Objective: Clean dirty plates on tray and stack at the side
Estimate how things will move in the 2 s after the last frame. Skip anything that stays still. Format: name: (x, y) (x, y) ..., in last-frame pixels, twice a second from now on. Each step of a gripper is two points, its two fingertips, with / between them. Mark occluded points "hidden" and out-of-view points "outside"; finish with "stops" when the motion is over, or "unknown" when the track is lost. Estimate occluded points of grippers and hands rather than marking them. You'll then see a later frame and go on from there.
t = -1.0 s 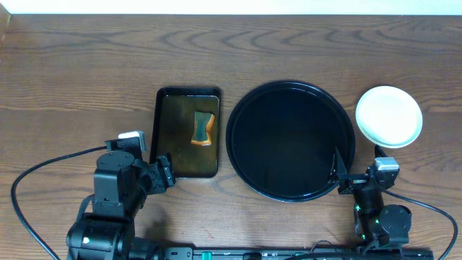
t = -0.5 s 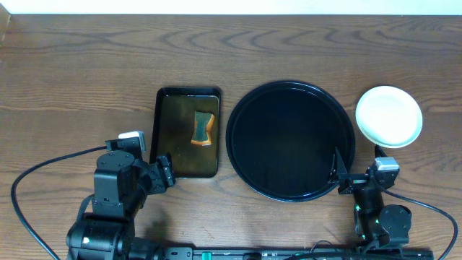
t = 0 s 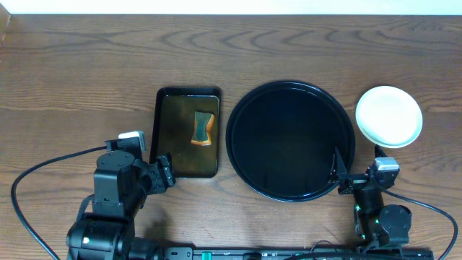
robot's left gripper: (143, 155)/(172, 154) (132, 161)/(161, 158) (129, 151)/(159, 151) stops

